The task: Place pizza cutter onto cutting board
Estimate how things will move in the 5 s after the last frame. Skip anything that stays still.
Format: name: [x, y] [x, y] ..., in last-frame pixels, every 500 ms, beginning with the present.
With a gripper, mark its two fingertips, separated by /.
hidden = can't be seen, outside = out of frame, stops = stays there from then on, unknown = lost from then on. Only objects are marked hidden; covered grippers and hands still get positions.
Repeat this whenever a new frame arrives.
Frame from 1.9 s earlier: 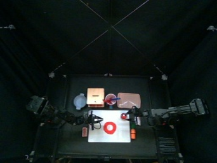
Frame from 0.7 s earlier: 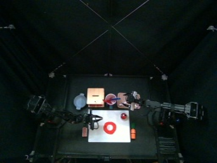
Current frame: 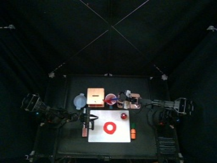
blue-handled pizza cutter: [114, 100] [114, 99] [118, 100] [119, 107] [116, 112] [112, 115] [109, 118] [109, 118] [108, 124] [107, 125] [108, 126]
robot's left gripper: [97, 116]/[97, 120] [97, 116]/[97, 120] [97, 115]/[97, 120] [98, 113]/[98, 118] [100, 111]/[100, 120] [105, 115]/[105, 124] [106, 116]/[106, 124] [106, 117]/[106, 123] [104, 123]/[104, 127] [104, 124]/[104, 128] [106, 124]/[106, 128]
robot's right gripper: [117, 102]/[118, 95] [116, 100]/[117, 97] [119, 100]/[120, 97] [125, 108]/[125, 105] [120, 117]/[120, 115] [113, 120]/[113, 117] [111, 120]/[111, 118] [111, 121]/[111, 118] [110, 126]/[110, 123] [111, 128]/[110, 125] [113, 128]/[112, 125]

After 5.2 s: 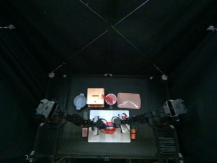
blue-handled pizza cutter: [109, 126] [109, 126] [112, 127] [115, 127] [118, 127] [120, 127] [122, 127] [125, 126] [123, 125] [122, 127] [124, 131]
robot's left gripper: [107, 125]/[107, 128] [108, 125]/[108, 129] [112, 125]/[112, 129] [116, 126]/[116, 130] [119, 127]/[119, 130] [121, 126]/[120, 130] [123, 126]/[123, 130] [125, 126]/[124, 130] [121, 125]/[120, 129] [120, 125]/[119, 130] [118, 122]/[116, 131]
robot's right gripper: [113, 129]/[113, 126] [115, 129]/[114, 126] [118, 129]/[118, 126] [122, 128]/[122, 126] [125, 129]/[124, 126] [128, 128]/[127, 125] [130, 127]/[130, 125] [132, 127]/[131, 124] [130, 127]/[129, 124] [128, 129]/[127, 126] [130, 132]/[130, 130]

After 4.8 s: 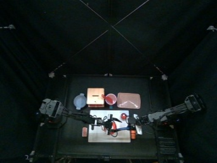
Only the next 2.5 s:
blue-handled pizza cutter: [122, 130] [127, 132] [129, 127] [128, 129] [125, 131] [125, 131]
robot's left gripper: [121, 123]/[119, 131] [113, 121]/[111, 131] [110, 121]/[109, 130] [108, 121]/[107, 130] [108, 121]/[107, 130] [101, 116]/[101, 125]
robot's right gripper: [128, 130]/[127, 128] [133, 132]/[134, 131] [132, 129]/[134, 129] [129, 135]/[133, 134] [126, 138]/[131, 136] [124, 130]/[125, 124]

